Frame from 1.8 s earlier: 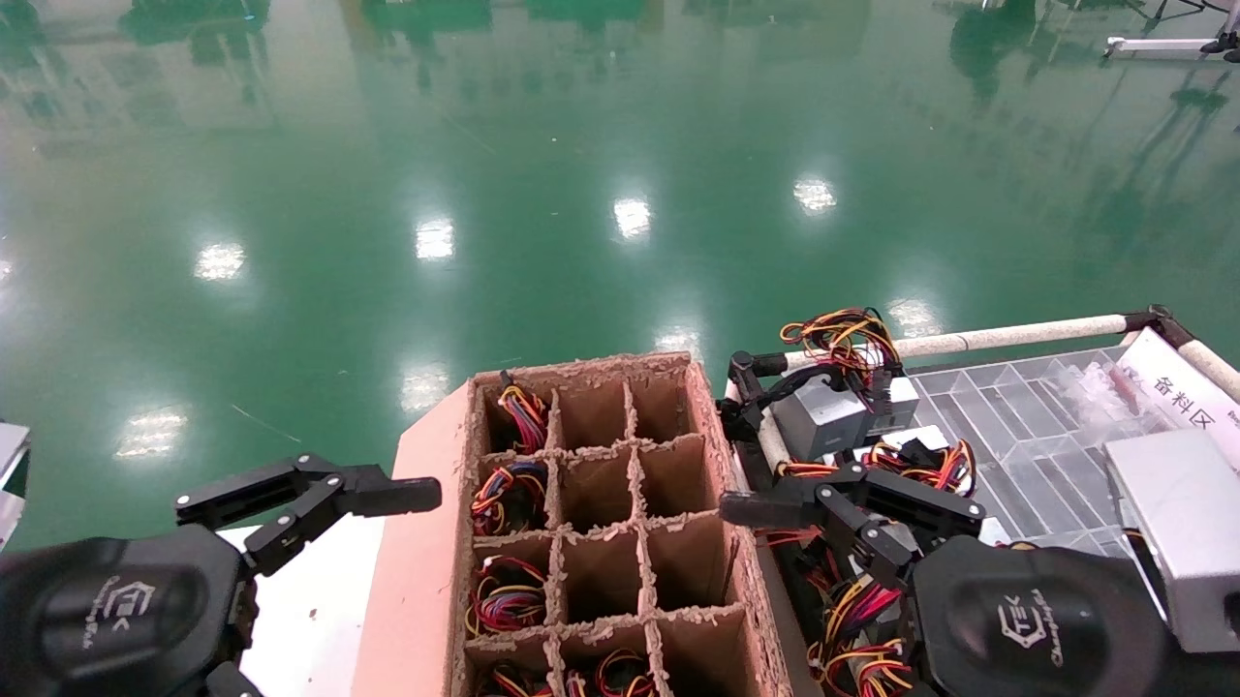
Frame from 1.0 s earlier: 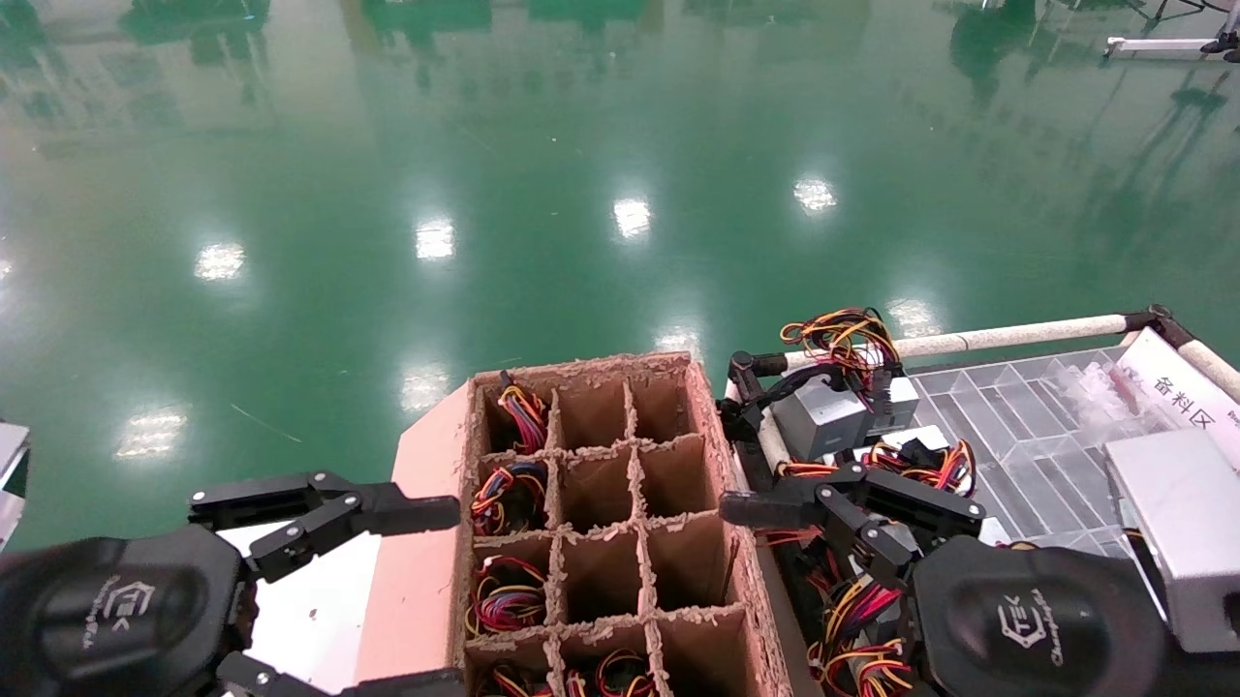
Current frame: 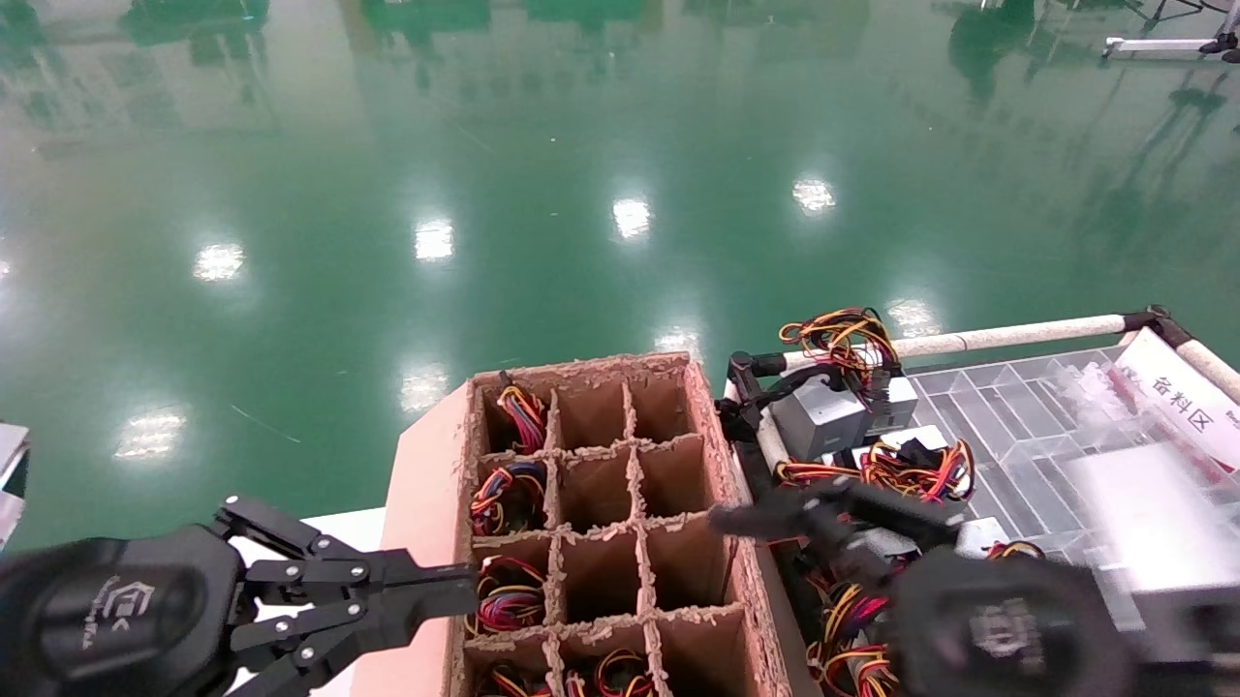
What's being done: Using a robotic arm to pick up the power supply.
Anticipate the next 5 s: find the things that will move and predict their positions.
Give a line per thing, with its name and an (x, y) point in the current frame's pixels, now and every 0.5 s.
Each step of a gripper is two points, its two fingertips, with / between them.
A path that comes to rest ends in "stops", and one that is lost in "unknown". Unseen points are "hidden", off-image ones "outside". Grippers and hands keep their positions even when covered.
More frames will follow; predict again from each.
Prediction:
power supply with colored cables: (513, 685) (513, 685) (513, 685) (513, 685) (513, 685) (510, 684) (508, 673) (543, 623) (668, 552) (946, 584) (1185, 622)
robot's left gripper: (474, 593)/(474, 569) (474, 595)/(474, 567) (467, 633)/(466, 536) (446, 685)/(447, 503) outside/(437, 492) stops
robot's right gripper: outside/(715, 563) outside/(641, 602) outside/(571, 633) outside/(530, 643) outside/(521, 668) outside/(524, 690) (529, 672)/(530, 664) (573, 554)/(573, 547) (759, 400)/(760, 392) (1159, 379)/(1159, 370) outside

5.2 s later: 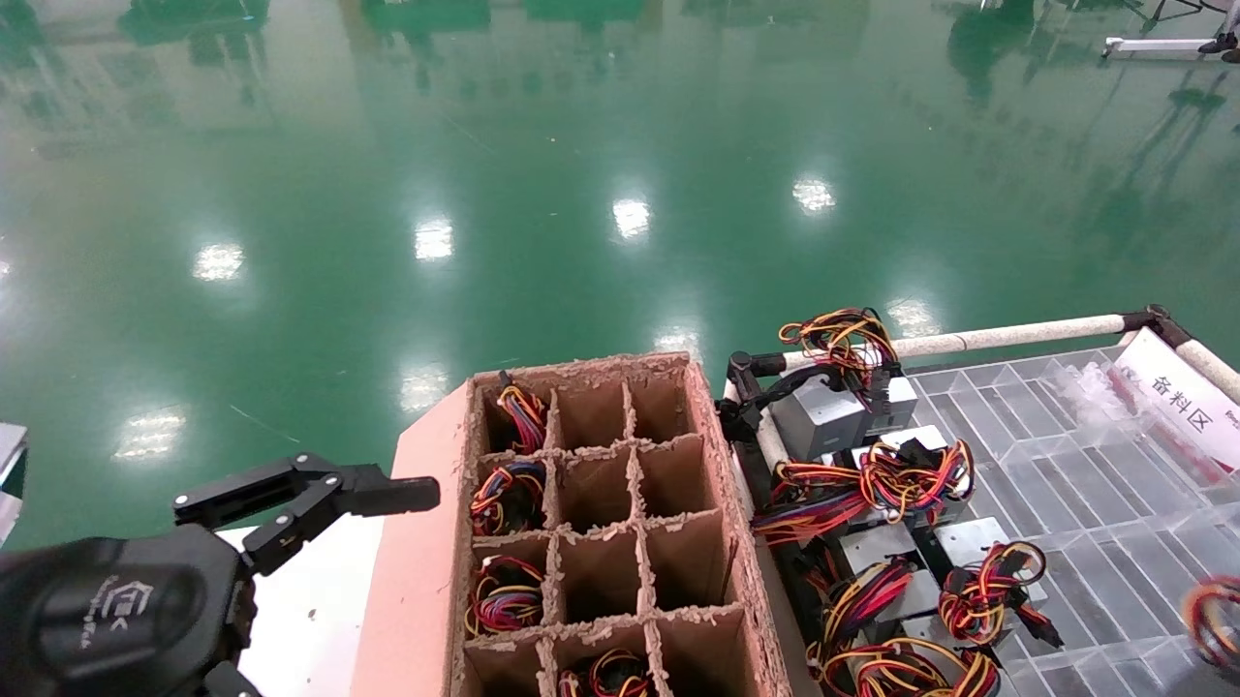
power supply with colored cables: (1219, 647) hidden hidden (1103, 688) (1037, 675) (1037, 672) (1040, 671) (1044, 670) (1046, 672) stops
robot's right gripper: outside outside outside outside (1141, 668)/(1139, 660) (1153, 670)/(1151, 662) (1176, 659)/(1175, 652) (1155, 634)/(1156, 628) (1145, 640)/(1146, 626) (1100, 590)/(1108, 539) (1005, 608)/(1013, 505)

